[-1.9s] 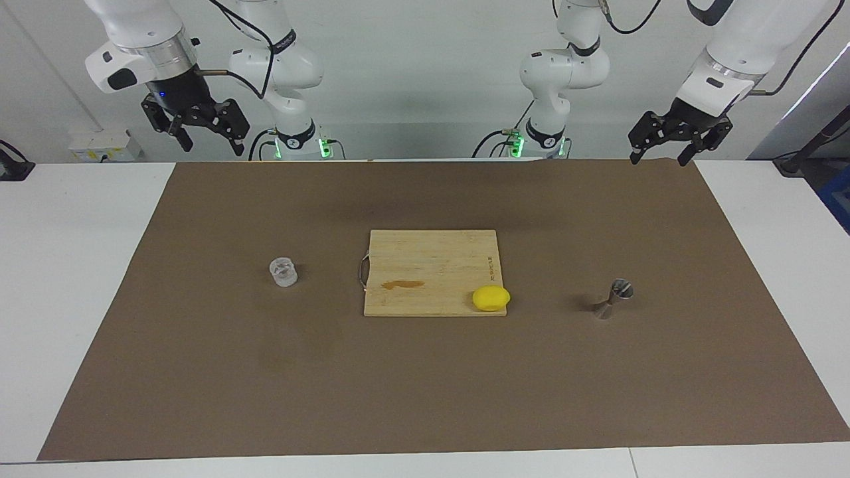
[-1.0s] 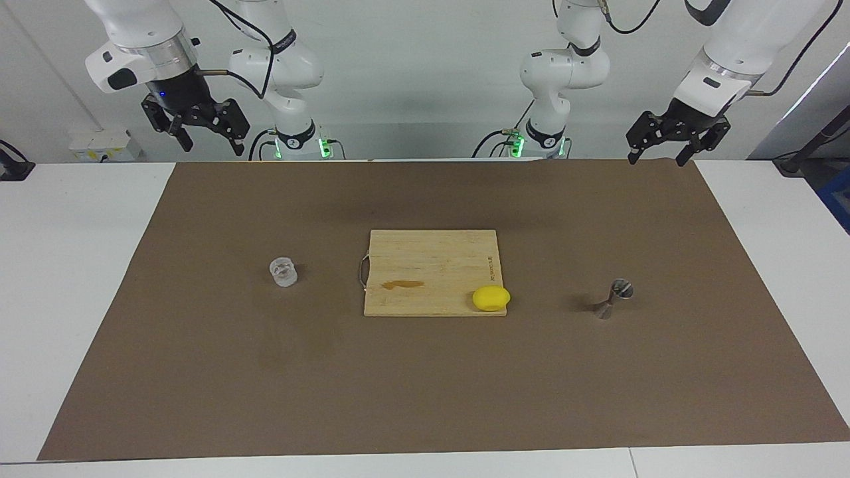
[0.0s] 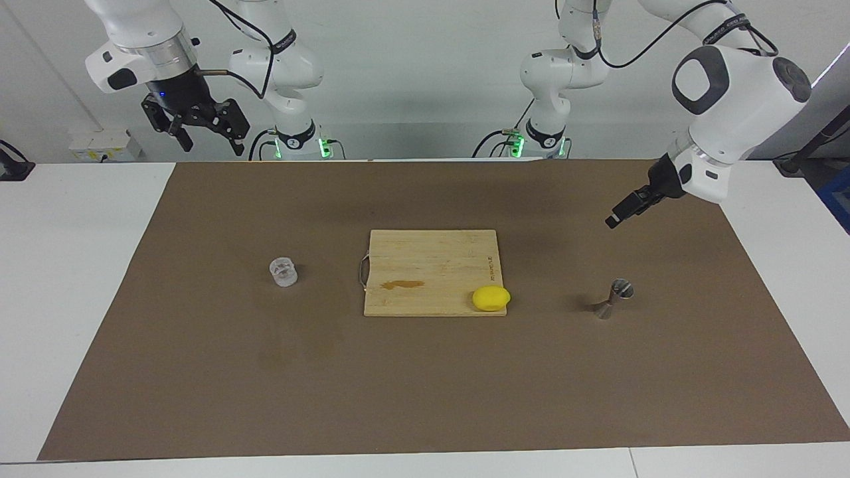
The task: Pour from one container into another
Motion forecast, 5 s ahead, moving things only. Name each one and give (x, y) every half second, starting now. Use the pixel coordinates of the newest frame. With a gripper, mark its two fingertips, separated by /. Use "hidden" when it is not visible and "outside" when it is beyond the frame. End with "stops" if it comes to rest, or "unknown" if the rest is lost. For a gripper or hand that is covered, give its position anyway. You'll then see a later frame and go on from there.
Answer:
robot's left gripper: (613, 226)/(635, 213) (647, 258)/(626, 232) (655, 264)/(617, 244) (647, 269)/(610, 252) (645, 284)/(609, 267) (654, 295)/(616, 279) (640, 298)/(605, 282) (640, 298)/(609, 285) (638, 299)/(610, 287) (635, 299)/(612, 289) (628, 299)/(607, 288)

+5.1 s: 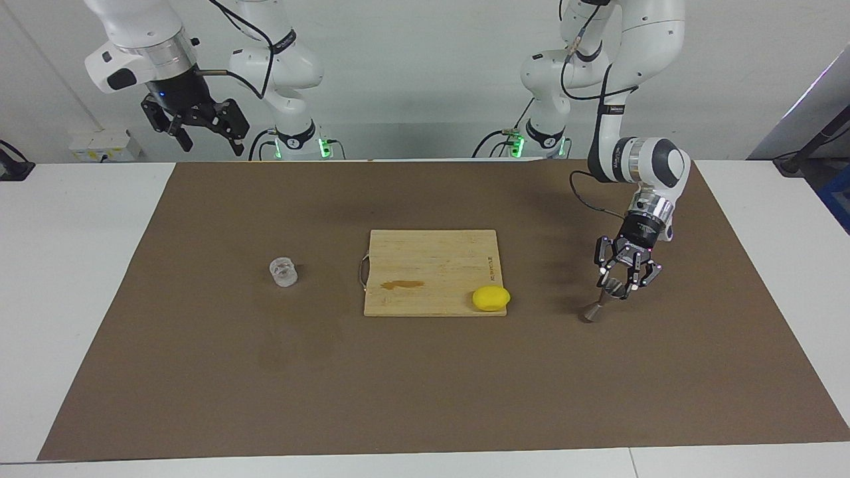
metal jigger: (602, 301) (537, 288) (459, 269) (409, 260) (397, 263) stops
robot's left gripper: (624, 298)/(604, 288) (568, 288)/(548, 272) (470, 269)/(454, 252) (410, 261)/(398, 243) (403, 269)/(391, 252) (399, 268)/(388, 251) (400, 270)/(389, 254) (409, 275)/(388, 244) (400, 267)/(380, 236) (458, 278)/(428, 252) (565, 310)/(528, 290)
robot's right gripper: (191, 148)/(239, 152) (191, 148)/(239, 152) (191, 148)/(239, 152) (193, 148)/(239, 152) (211, 153)/(243, 169) (234, 174)/(242, 206) (234, 218)/(227, 253) (262, 253)/(258, 286) (276, 257)/(272, 290) (288, 253)/(283, 282) (289, 259)/(286, 280)

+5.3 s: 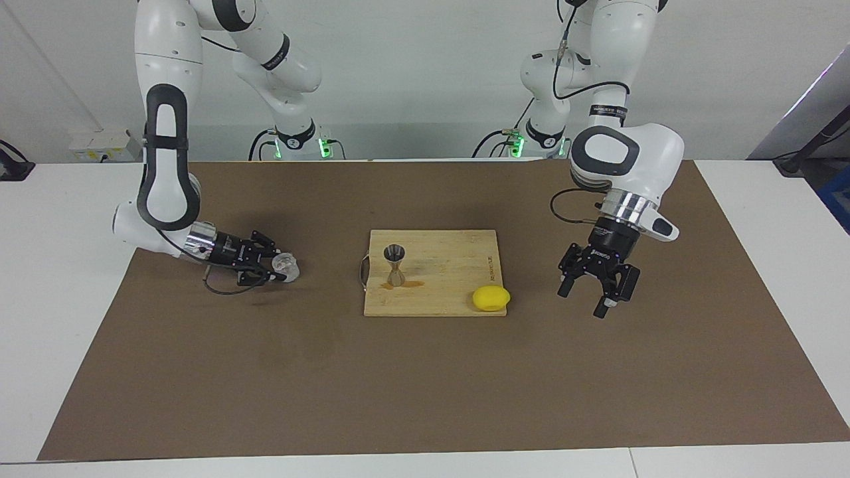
small clear glass: (286, 268) (303, 262) (324, 258) (345, 258) (362, 257) (370, 255) stops
robot's left gripper: (600, 315)/(565, 297) (606, 312)/(596, 294) (610, 277)/(632, 260) (625, 203)/(665, 200) (635, 174)/(677, 173) (633, 174)/(676, 173) (637, 167)/(680, 166) (640, 167)/(682, 166) (636, 167)/(679, 166) stops
robot's right gripper: (290, 261)/(287, 278) (306, 254)/(303, 271) (327, 252)/(324, 270) (348, 254)/(346, 272) (360, 252)/(359, 270) (369, 249)/(369, 267) (370, 251)/(370, 268) stops

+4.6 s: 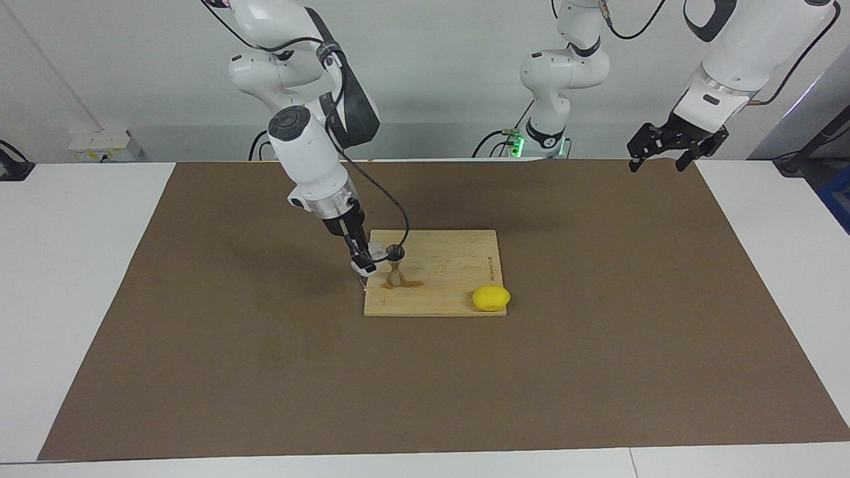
small clear glass: (369, 259) (375, 259) (375, 259) (375, 259) (375, 258) (363, 263) (333, 270) (304, 276) (290, 279) (287, 280) (283, 281)
robot's right gripper: (368, 254)/(372, 270) (372, 253)/(379, 267) (371, 253)/(379, 267) (374, 253)/(379, 267) (373, 253)/(375, 269) (368, 255)/(366, 273) (333, 265)/(329, 283) (307, 270)/(303, 288) (294, 273)/(290, 291) stops

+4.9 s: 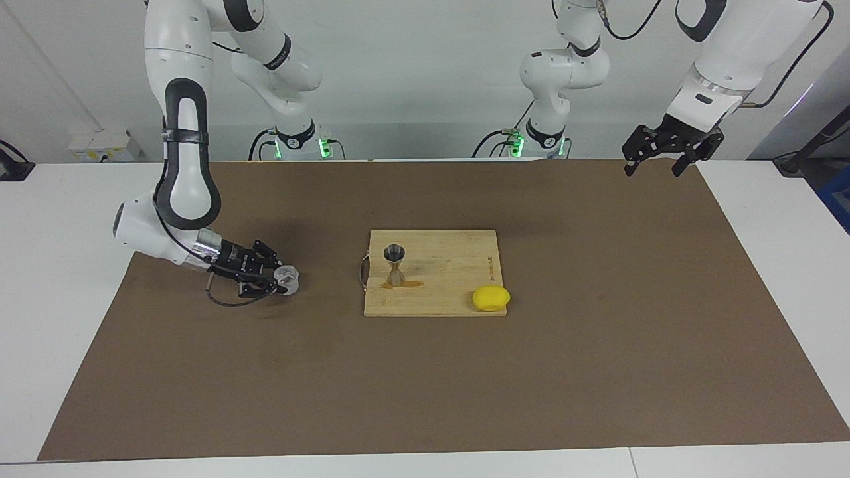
robot's right gripper: (290, 274)/(286, 291) (280, 276)/(275, 296) (257, 265)/(251, 296) (238, 257)/(251, 281) (236, 252)/(266, 267) (258, 246)/(295, 253) (239, 202)/(281, 208) (209, 183)/(256, 189) stops

